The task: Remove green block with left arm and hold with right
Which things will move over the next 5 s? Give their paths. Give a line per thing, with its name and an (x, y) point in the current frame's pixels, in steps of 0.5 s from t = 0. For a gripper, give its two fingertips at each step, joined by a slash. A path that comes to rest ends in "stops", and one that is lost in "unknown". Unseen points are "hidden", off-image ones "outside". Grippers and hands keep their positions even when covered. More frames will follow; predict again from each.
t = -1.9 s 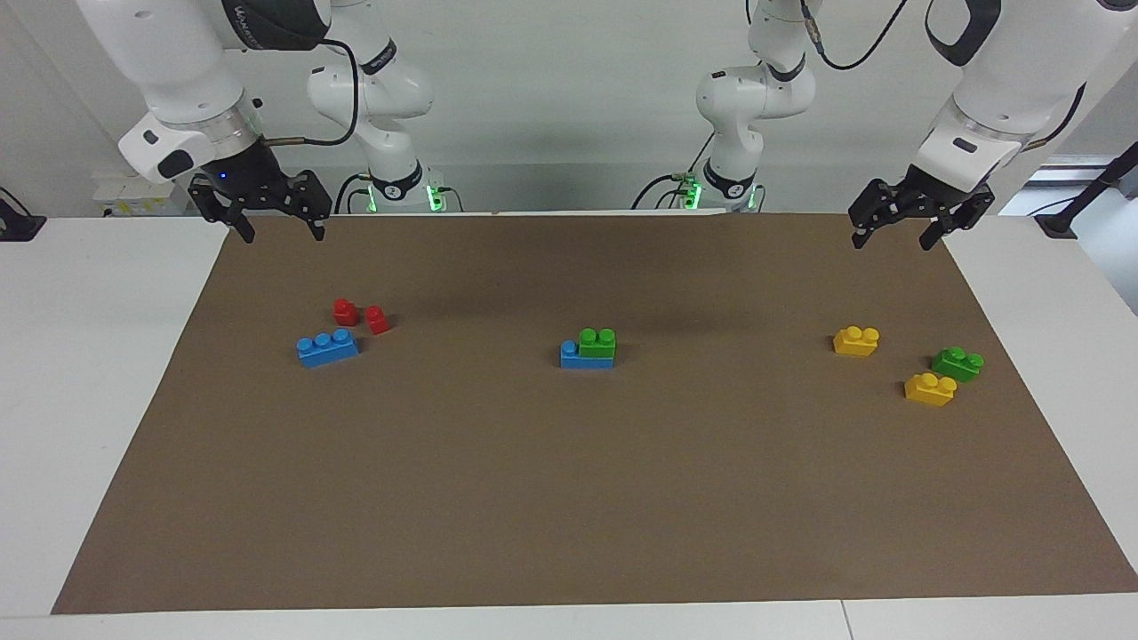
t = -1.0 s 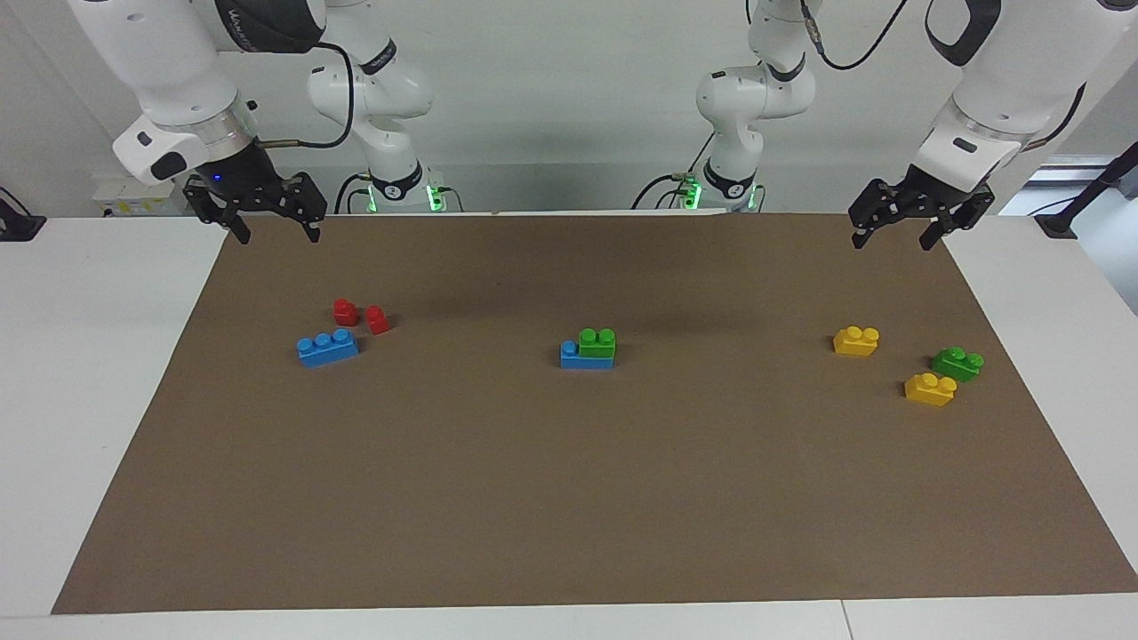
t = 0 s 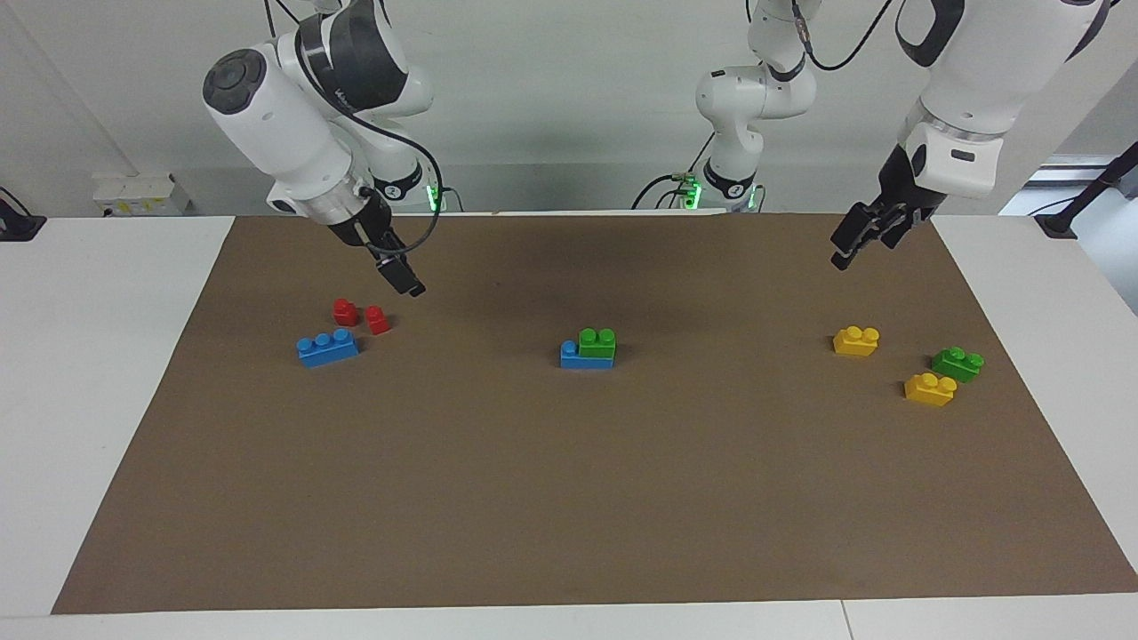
robot's left gripper: (845, 263)/(891, 244) (797, 271)/(825, 239) (753, 271)/(760, 231) (701, 270)/(699, 231) (647, 295)/(640, 256) (616, 329)/(606, 290) (612, 345)/(600, 307) (610, 353)/(598, 315) (610, 360)/(597, 323) (607, 354)/(602, 337) (605, 352)/(601, 338)
robot's right gripper: (400, 251)/(418, 290) (457, 291)/(469, 333) (501, 310)/(507, 352) (523, 317)/(523, 359) (546, 323)/(546, 364) (558, 325)/(558, 366) (566, 330)/(566, 369) (567, 341)/(566, 372) (568, 350)/(568, 365) stops

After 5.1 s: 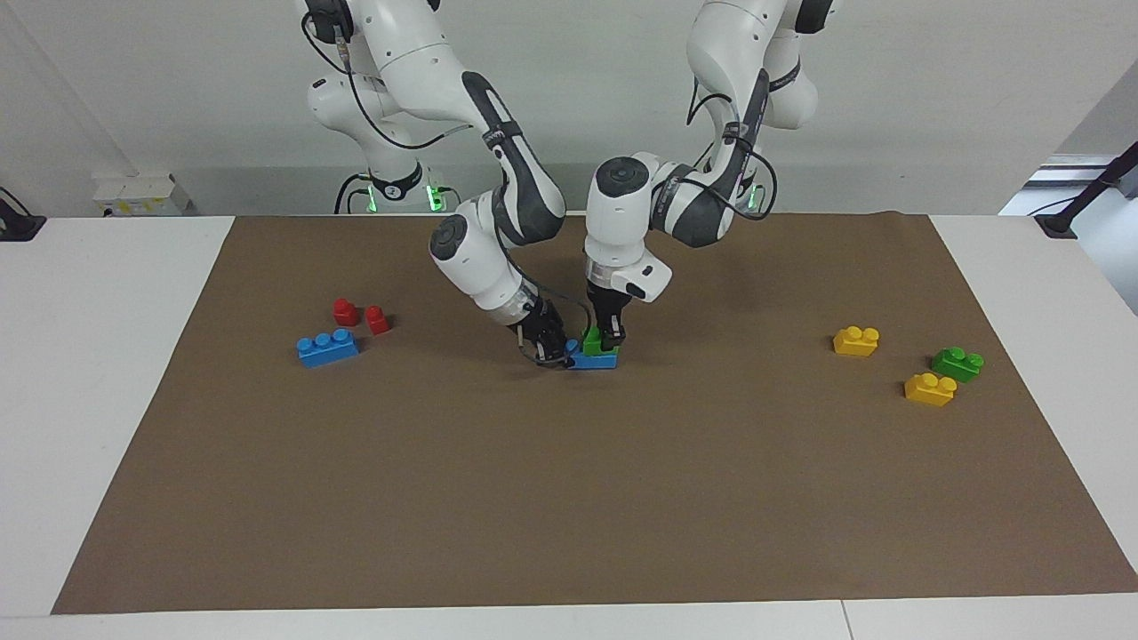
green toy block: (601, 340) (642, 325) (727, 334) (823, 344) (845, 365) (840, 394) (832, 405) stops
long blue toy block: (590, 356) (562, 354) (445, 364) (385, 372) (382, 376) stops
robot's left gripper: (606, 351)/(602, 337) (643, 330)/(637, 316) (732, 344)/(726, 329) (844, 356)/(840, 339) (855, 376)/(853, 360) (850, 406)/(849, 391) (843, 416)/(842, 401) (843, 419)/(844, 397) (860, 425)/(859, 386) (879, 392)/(899, 359) (891, 334)/(931, 312)
robot's right gripper: (571, 351)/(571, 366) (559, 353)/(560, 368) (416, 364)/(415, 380) (362, 370)/(360, 386) (364, 375)/(363, 390) (365, 373)/(363, 390) (363, 363)/(359, 398) (346, 331)/(348, 371) (319, 262)/(347, 290) (287, 210)/(345, 218) (256, 210)/(321, 211)

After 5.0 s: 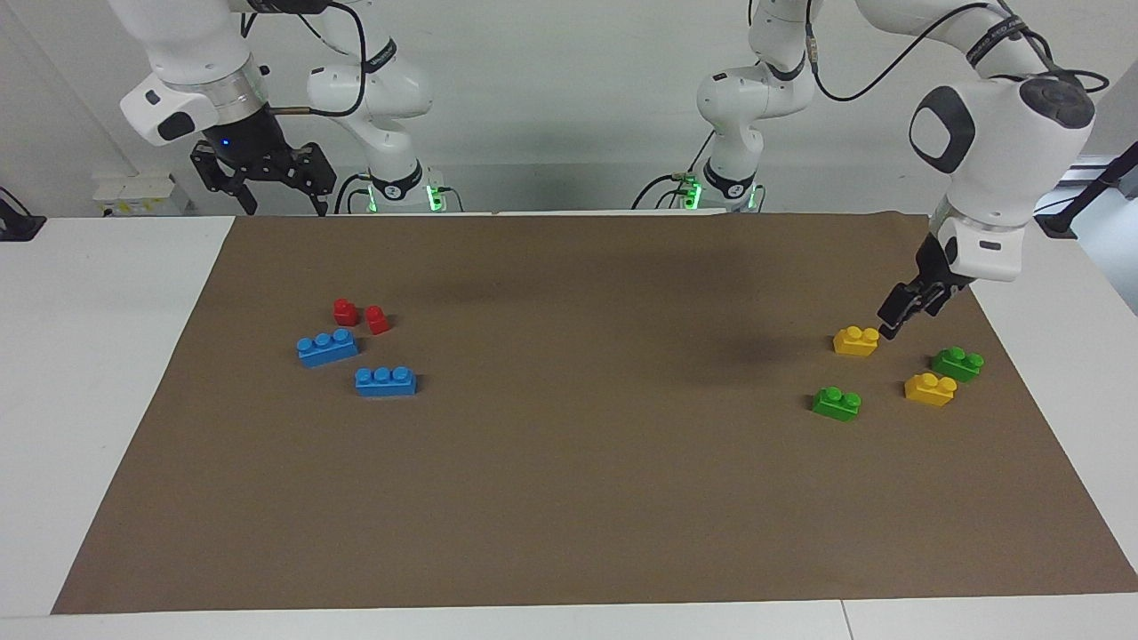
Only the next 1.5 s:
robot's left gripper: (891, 334)/(931, 312) (902, 265)/(952, 249) (888, 254)/(940, 240) (880, 246)/(935, 235)

